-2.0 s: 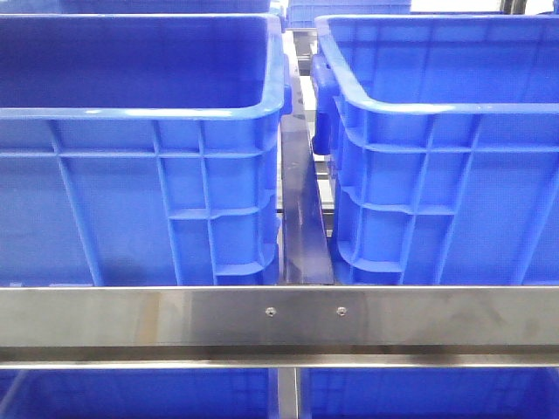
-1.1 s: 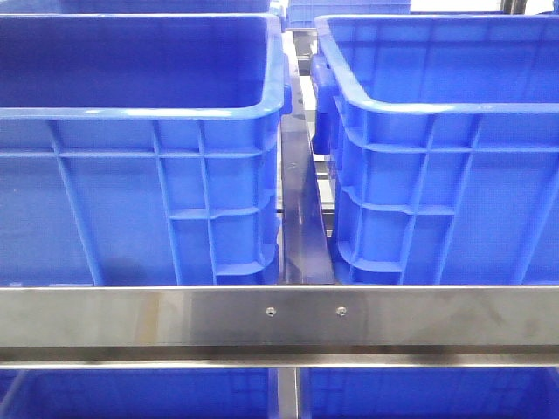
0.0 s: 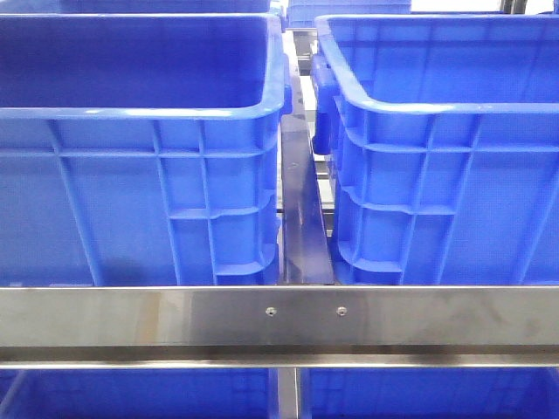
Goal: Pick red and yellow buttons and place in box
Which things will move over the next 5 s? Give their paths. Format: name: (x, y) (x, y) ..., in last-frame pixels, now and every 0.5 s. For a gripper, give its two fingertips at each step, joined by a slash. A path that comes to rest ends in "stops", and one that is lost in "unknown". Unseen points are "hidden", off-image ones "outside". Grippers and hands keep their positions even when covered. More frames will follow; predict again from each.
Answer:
left gripper: outside outside outside (42, 102)/(107, 100) (82, 165)/(144, 159) (91, 186)/(139, 181) (103, 161)/(128, 158) (126, 46)/(146, 44) outside outside outside

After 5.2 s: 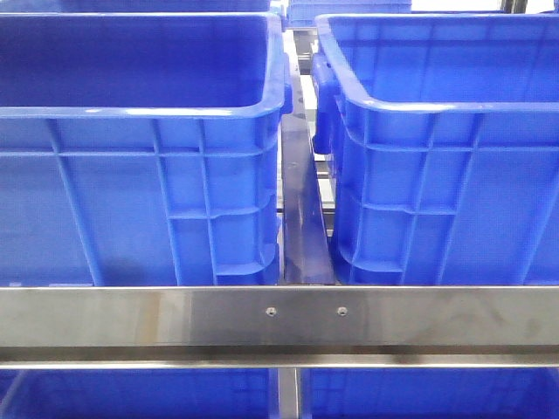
red push button: hidden hidden hidden hidden hidden hidden hidden hidden (507, 24) (473, 88) hidden
right gripper: outside outside outside outside outside outside outside outside (505, 0)/(531, 5) (462, 63)/(492, 67) (443, 100)/(475, 102)

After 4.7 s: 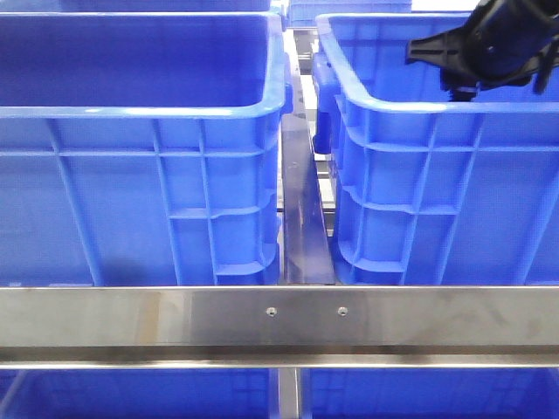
red push button: (459, 110) hidden hidden (457, 127) stops
right gripper: (445, 87)/(477, 90) (442, 108)/(474, 110) (432, 100)/(500, 103) (427, 96)/(514, 100) outside outside outside outside outside outside outside

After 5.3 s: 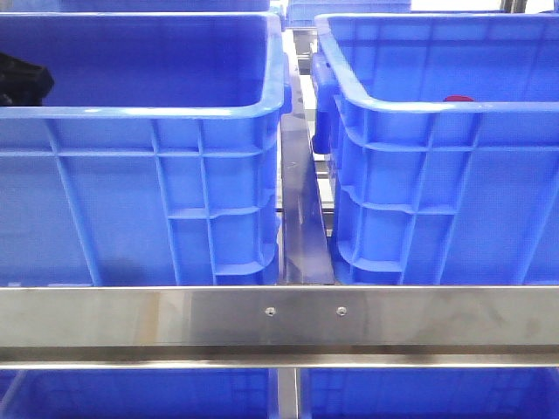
left gripper: (0, 164)/(39, 159) (0, 177)/(39, 173) (1, 185)/(35, 181) (2, 152)/(26, 146) (2, 103)/(23, 94) outside outside outside outside outside outside

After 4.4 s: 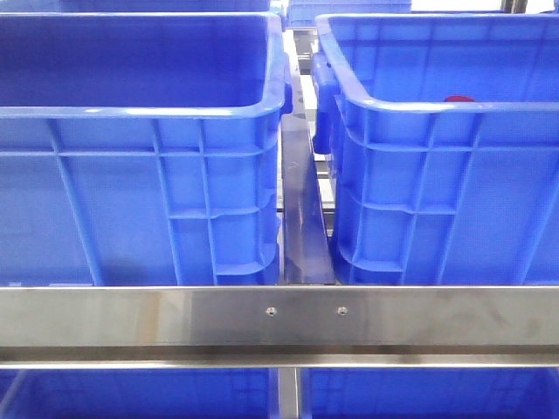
yellow push button: hidden hidden hidden hidden hidden hidden hidden hidden (538, 103) hidden (533, 124)
right gripper: outside outside outside outside outside outside outside outside (525, 85)/(555, 90) (519, 101)/(550, 106) (510, 98)/(556, 105)

